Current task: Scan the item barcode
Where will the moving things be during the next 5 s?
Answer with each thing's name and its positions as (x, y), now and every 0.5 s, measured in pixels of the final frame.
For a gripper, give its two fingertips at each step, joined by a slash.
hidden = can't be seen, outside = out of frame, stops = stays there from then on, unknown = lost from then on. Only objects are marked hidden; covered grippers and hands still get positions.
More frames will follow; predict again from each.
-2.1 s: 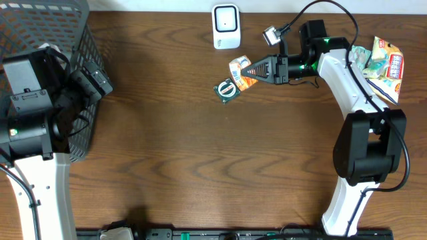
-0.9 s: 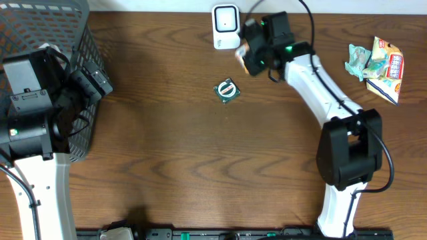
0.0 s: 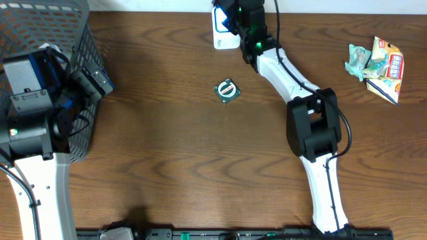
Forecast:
robot's right gripper: outside (232, 7)/(232, 7) (250, 20)/(250, 20) (321, 32)/(321, 32) (364, 50)/(372, 51) (346, 48)/(378, 54) (250, 39)/(277, 35) (206, 75)/(230, 70) (197, 73)/(221, 70) (193, 72)/(208, 71) (209, 67)/(220, 70)

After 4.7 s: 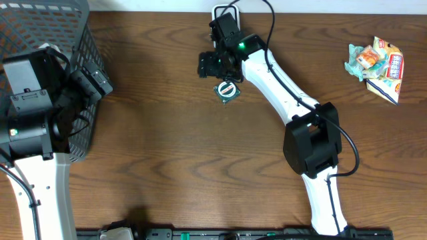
small dark green box with white ring: (227, 91) (227, 91) (232, 93) (252, 102) (253, 103) (253, 104) (255, 104) (259, 105) (262, 106) (265, 107) (268, 107)
robot's right gripper: (200, 70)/(222, 72) (210, 71)/(213, 72) (216, 83)/(216, 83) (251, 89)/(251, 89) (249, 70)/(249, 70) (232, 95)/(232, 95) (257, 113)/(257, 113) (284, 100)/(284, 100) (249, 101)/(262, 101) (253, 104)/(280, 95) (257, 108)/(273, 101)

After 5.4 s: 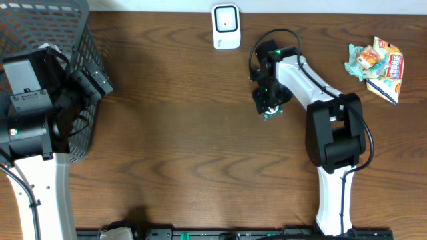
small dark green box with white ring: (270, 108) (262, 111) (228, 98) (226, 96) (223, 94) (223, 99) (228, 113) (234, 125) stops
robot's right gripper: (262, 111)/(275, 105) (253, 112)/(264, 109) (223, 98)/(228, 96) (219, 93)/(220, 92) (219, 93)/(220, 92) (218, 100)/(222, 97) (223, 115)/(232, 107) (227, 129)/(239, 120) (228, 129)/(241, 120) (226, 127)/(251, 119) (230, 124)/(255, 118)

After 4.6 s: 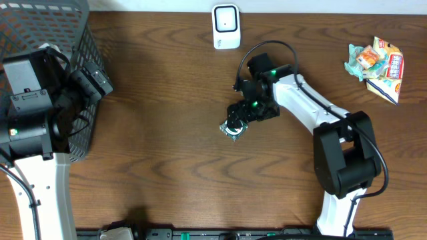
small dark green box with white ring: (234, 127) (234, 127) (234, 127) (234, 127) (234, 127) hidden hidden (234, 127) (224, 121) (222, 107) (226, 99)
robot's right gripper: (229, 126)/(253, 118) (230, 121)/(256, 116) (246, 108)/(273, 113) (246, 113)/(271, 119) (226, 130)/(253, 125) (231, 134)/(253, 115) (230, 140)/(246, 120) (234, 134)/(242, 124) (225, 133)/(234, 124) (224, 113)/(228, 108) (226, 110)/(228, 105)

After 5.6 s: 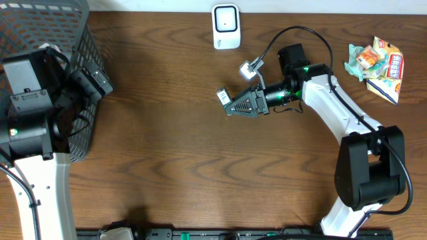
small dark green box with white ring: (225, 99) (219, 123) (205, 159) (199, 159) (199, 159) (199, 159) (209, 152) (224, 142) (224, 142) (224, 142) (232, 138)
robot's right gripper: (226, 110)/(228, 105) (232, 122)/(241, 114) (240, 128)/(255, 120) (206, 145)/(219, 136) (193, 155)/(213, 144) (189, 159)/(210, 150) (200, 149)/(222, 141) (203, 142)/(226, 132) (192, 140)/(220, 126) (186, 147)/(214, 132) (194, 151)/(220, 137)

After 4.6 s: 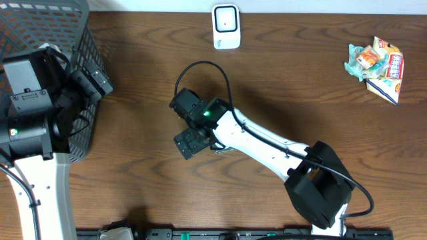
small dark green box with white ring: (224, 142) (234, 137) (244, 133) (254, 128) (254, 126) (254, 125) (260, 123) (266, 121) (266, 121) hidden (274, 122)
robot's right gripper: (184, 150)/(211, 135) (200, 149)/(220, 138) (228, 136)/(249, 130) (230, 120)/(242, 119) (250, 139)/(251, 139) (267, 115)/(267, 115) (243, 138)/(243, 138) (278, 91)/(278, 91) (246, 124)/(246, 124) (305, 97)/(305, 97) (269, 131)/(269, 131)

